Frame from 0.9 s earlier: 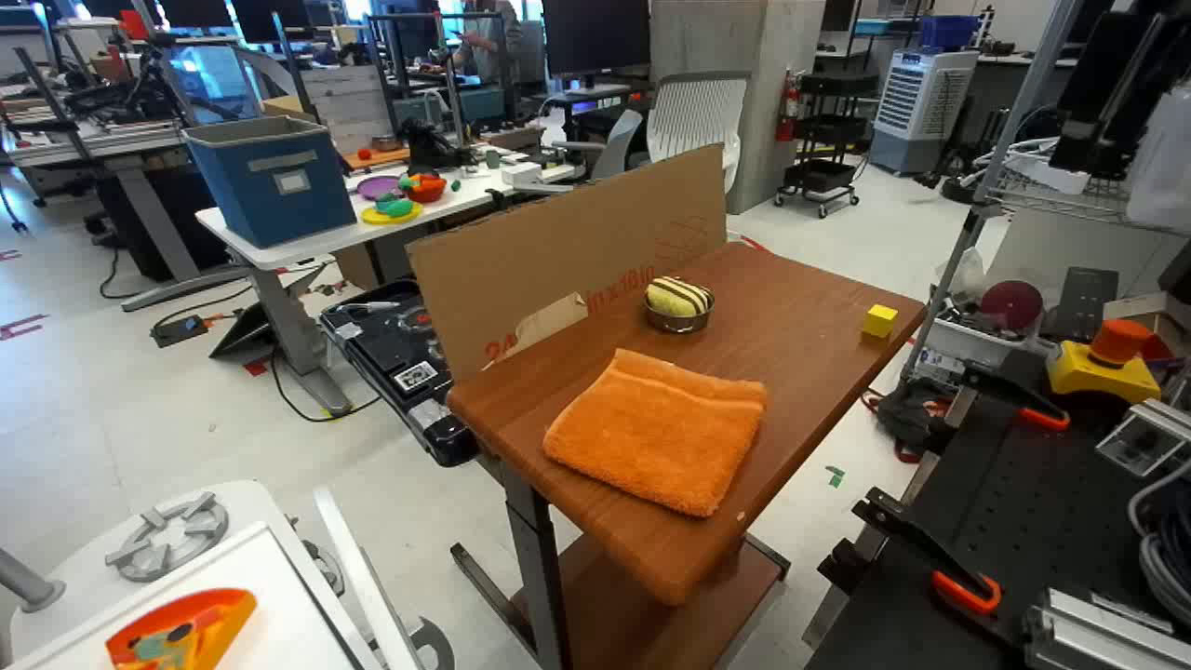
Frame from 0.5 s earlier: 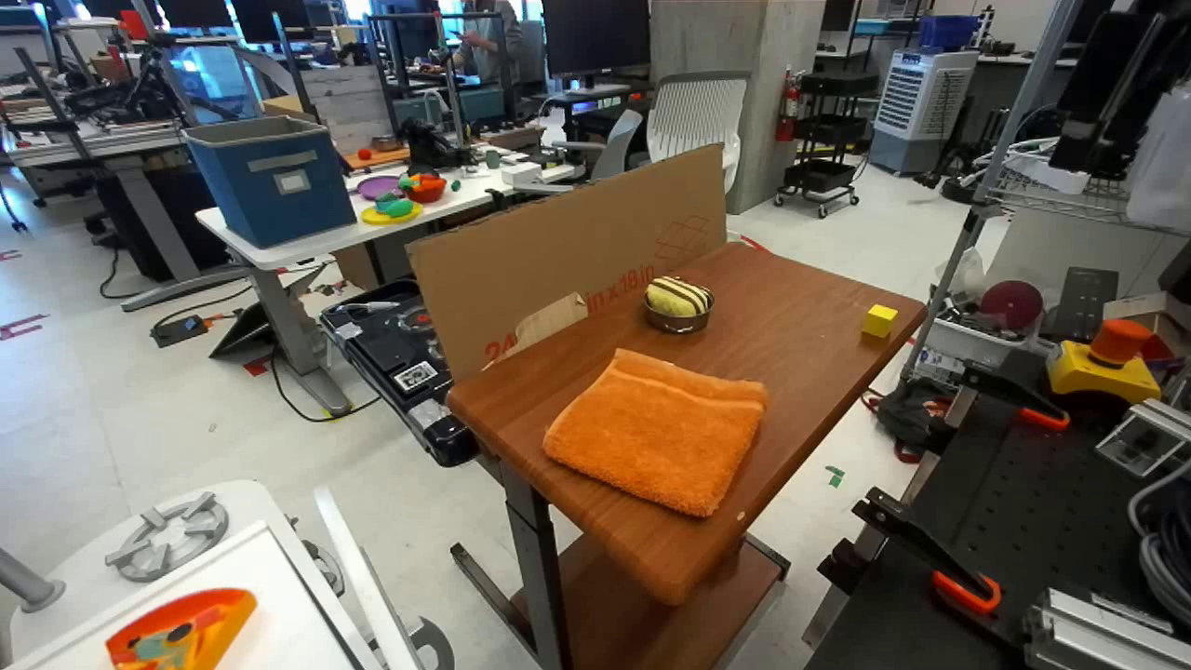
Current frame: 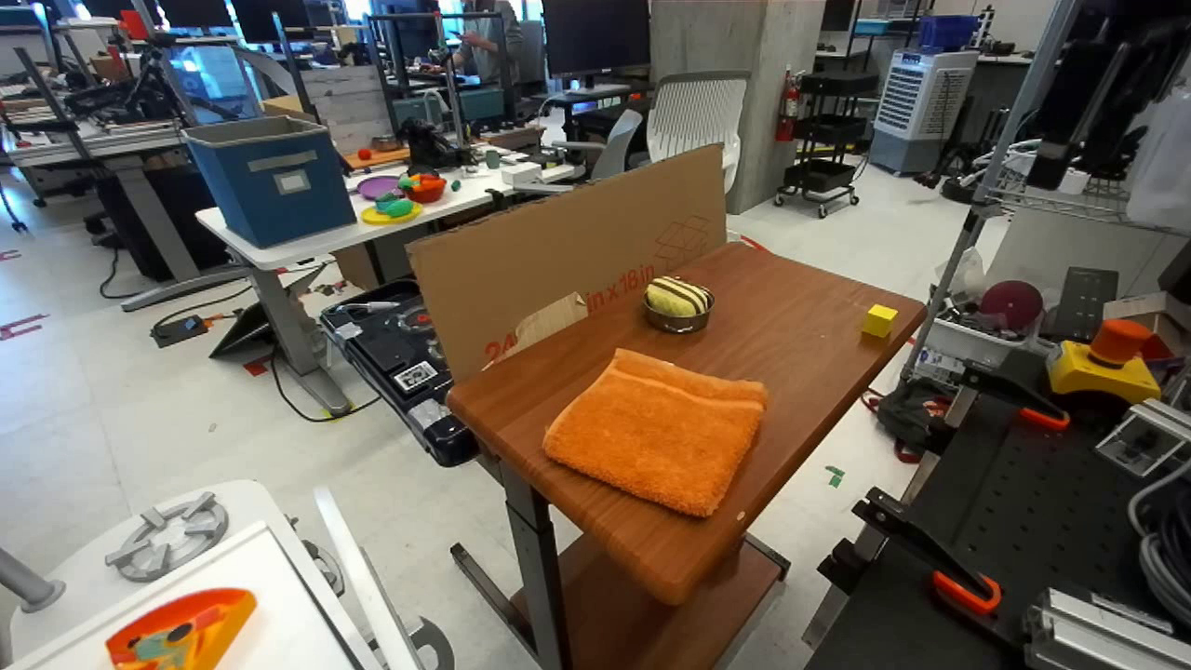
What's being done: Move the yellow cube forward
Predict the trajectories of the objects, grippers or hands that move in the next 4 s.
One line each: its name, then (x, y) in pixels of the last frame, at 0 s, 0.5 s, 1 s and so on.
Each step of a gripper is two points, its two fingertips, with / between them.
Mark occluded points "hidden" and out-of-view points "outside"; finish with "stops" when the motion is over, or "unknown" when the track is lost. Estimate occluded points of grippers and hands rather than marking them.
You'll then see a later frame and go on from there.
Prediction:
yellow cube: (878, 320) (878, 320) (878, 320) (878, 320) (880, 319) (865, 303) (804, 269) (744, 280) (737, 278)
gripper: (1095, 158)/(1045, 186) (977, 216)/(934, 242) (919, 271)/(888, 298) (893, 301)/(870, 329) (884, 320)/(872, 335) (880, 319)/(872, 329) (808, 271)/(799, 279) (746, 285)/(736, 293) (748, 275)/(730, 290)

